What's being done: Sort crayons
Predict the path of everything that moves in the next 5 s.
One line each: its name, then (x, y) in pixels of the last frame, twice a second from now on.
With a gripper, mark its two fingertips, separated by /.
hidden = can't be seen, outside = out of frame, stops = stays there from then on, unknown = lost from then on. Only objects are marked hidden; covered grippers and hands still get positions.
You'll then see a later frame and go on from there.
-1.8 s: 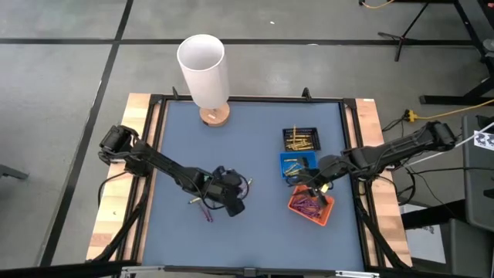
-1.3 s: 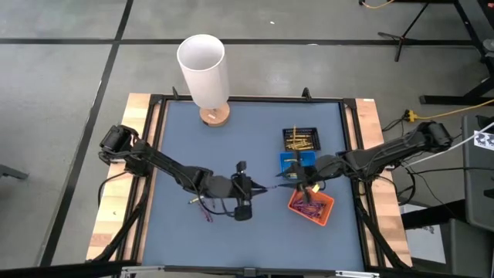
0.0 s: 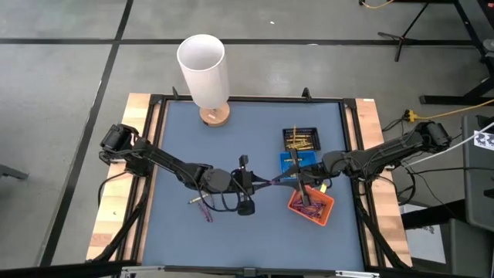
purple crayon: (272, 182) (272, 182) (279, 184) hidden (307, 201) stops
yellow-green crayon: hidden hidden hidden hidden hidden hidden hidden hidden hidden (252, 189) (263, 190)
robot's left gripper: (271, 182)/(271, 183) (271, 182)/(271, 183) (268, 180)/(268, 187) (264, 180)/(265, 188) (264, 180)/(265, 188) (260, 181)/(262, 188) (254, 184)/(255, 190) (248, 185)/(250, 191) (246, 186)/(248, 191) (249, 190)/(249, 190) (262, 192)/(262, 193)
robot's right gripper: (274, 184)/(273, 181) (274, 184)/(273, 182) (276, 185)/(276, 183) (296, 195)/(296, 193) (309, 200)/(308, 198) (310, 201)/(308, 196) (307, 197)/(305, 192) (306, 197)/(305, 192) (306, 197)/(305, 192) (304, 197)/(303, 192) (293, 187)/(292, 181)

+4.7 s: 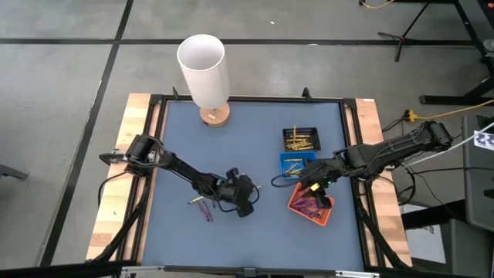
yellow-green crayon: (252, 189) (270, 191) (276, 186) (280, 183) (281, 184) (282, 183) (282, 183) (283, 182) (284, 182) (290, 179) (299, 174)
robot's left gripper: (252, 190)/(252, 191) (269, 191)/(269, 191) (276, 183)/(276, 184) (276, 184)/(276, 184) (278, 186)/(278, 187) (279, 185)/(280, 186) (279, 185)/(279, 185) (279, 183)/(280, 184) (279, 184)/(280, 184) (279, 182)/(280, 188) (279, 182)/(280, 189)
robot's right gripper: (302, 197)/(300, 192) (289, 183)/(288, 177) (285, 185)/(284, 179) (285, 185)/(284, 178) (285, 185)/(284, 178) (285, 185)/(284, 179) (285, 185)/(284, 179) (285, 186)/(284, 182) (285, 184)/(285, 183) (292, 177)/(292, 175) (301, 173)/(301, 171)

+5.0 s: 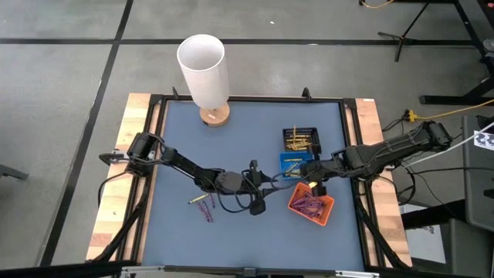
purple crayon: (212, 201) (212, 201) (212, 201) (212, 201) hidden hidden hidden hidden hidden (266, 190) (284, 188)
robot's left gripper: (279, 182)/(280, 189) (279, 182)/(280, 189) (266, 182)/(267, 189) (227, 198)/(229, 204) (214, 202)/(219, 204) (209, 201)/(214, 203) (209, 202)/(214, 203) (213, 203)/(213, 203) (218, 203)/(219, 203) (255, 198)/(255, 199) (281, 189)/(281, 189)
robot's right gripper: (301, 173)/(301, 171) (302, 174)/(301, 170) (302, 175)/(301, 169) (302, 175)/(301, 169) (301, 175)/(301, 169) (301, 175)/(301, 169) (301, 175)/(301, 169) (298, 176)/(297, 169) (294, 176)/(293, 169) (294, 175)/(294, 169) (295, 168)/(295, 161)

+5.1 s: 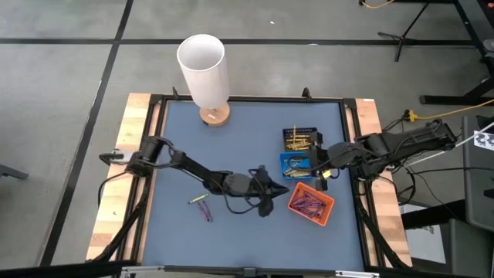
purple crayon: (289, 188) (296, 194) (303, 199) (305, 200) stops
robot's left gripper: (286, 189)/(287, 190) (304, 200)/(304, 201) (303, 196)/(303, 202) (295, 188)/(296, 194) (249, 189)/(250, 194) (208, 196)/(210, 200) (197, 197)/(198, 201) (196, 195)/(197, 200) (197, 195)/(198, 199) (199, 197)/(199, 197) (200, 197)/(200, 197)
robot's right gripper: (295, 168)/(294, 160) (295, 167)/(294, 159) (295, 167)/(295, 160) (296, 167)/(296, 160) (298, 168)/(297, 160) (293, 171)/(292, 164) (290, 174)/(289, 167) (290, 174)/(289, 167) (290, 174)/(289, 167) (298, 172)/(297, 165) (311, 169)/(311, 163)

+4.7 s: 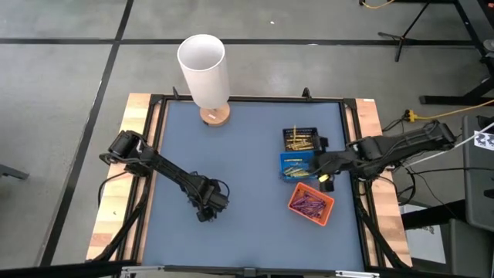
yellow-green crayon: hidden hidden hidden (285, 173) (291, 168) (297, 166) (294, 167) stops
robot's left gripper: (200, 197)/(200, 197) (201, 197)/(201, 197) (235, 193)/(235, 193) (284, 173)/(284, 173) (286, 169)/(286, 169) (295, 165)/(295, 166) (294, 160)/(296, 167) (280, 160)/(282, 167) (224, 199)/(225, 204) (202, 204)/(201, 209) (200, 204)/(199, 209)

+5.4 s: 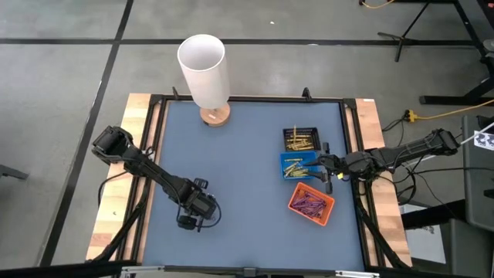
purple crayon: hidden hidden hidden (232, 208) (252, 184) (267, 165) (266, 165) (264, 166) stops
robot's left gripper: (201, 205)/(199, 209) (201, 206)/(199, 210) (203, 210)/(203, 211) (230, 211)/(230, 212) (260, 184)/(260, 184) (267, 167)/(267, 168) (267, 168)/(267, 168) (267, 170)/(268, 171) (267, 170)/(267, 171) (267, 170)/(267, 171) (264, 171)/(265, 176)
robot's right gripper: (304, 173)/(303, 166) (304, 173)/(303, 166) (304, 173)/(303, 166) (303, 173)/(303, 167) (300, 175)/(298, 168) (287, 169)/(287, 162) (271, 171)/(271, 163) (262, 169)/(263, 162) (262, 168)/(263, 161) (262, 167)/(262, 166) (265, 167)/(265, 166)

